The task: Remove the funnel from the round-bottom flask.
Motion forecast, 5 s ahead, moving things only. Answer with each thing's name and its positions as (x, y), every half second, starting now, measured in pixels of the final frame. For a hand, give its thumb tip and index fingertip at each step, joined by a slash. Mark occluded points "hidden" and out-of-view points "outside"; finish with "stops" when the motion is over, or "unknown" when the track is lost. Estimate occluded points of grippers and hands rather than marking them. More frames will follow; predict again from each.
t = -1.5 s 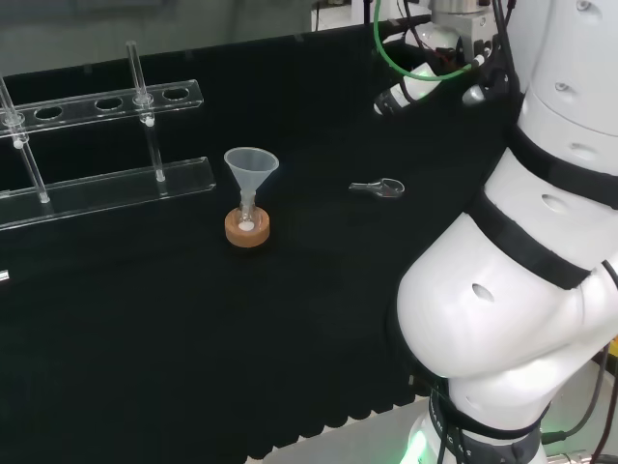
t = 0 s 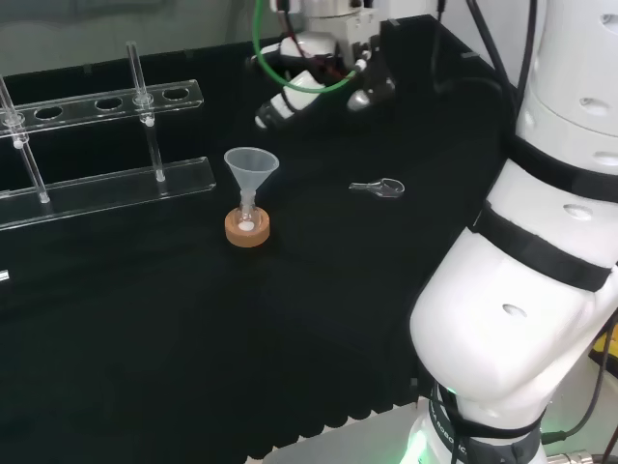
five-fingered robot hand: (261, 122)/(248, 68) (262, 140)/(252, 88) (300, 158)/(295, 116) (279, 165)/(273, 128) (252, 174)/(251, 140) (253, 174)/(249, 142) (245, 178)/(241, 144) (236, 183)/(236, 151) (235, 184)/(241, 157) (238, 183)/(248, 161) (242, 181)/(250, 159)

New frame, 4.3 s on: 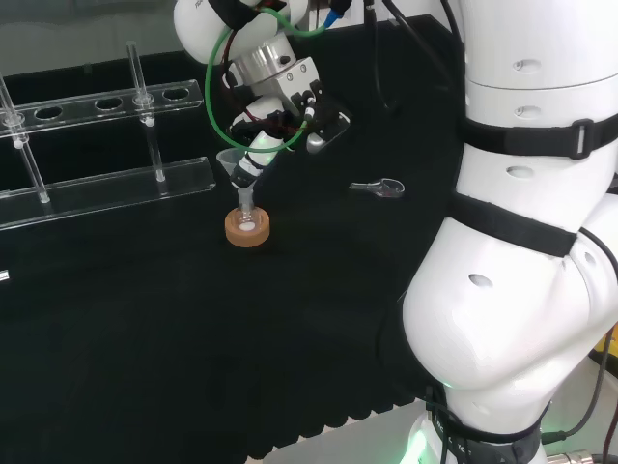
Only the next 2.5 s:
translucent plastic funnel: (243, 174) (244, 169) (244, 163) (250, 127) (262, 75) (271, 34)
five-fingered robot hand: (237, 184)/(247, 161) (241, 181)/(249, 160) (244, 179)/(251, 158) (252, 147)/(258, 124) (262, 102)/(269, 77) (271, 64)/(278, 39)

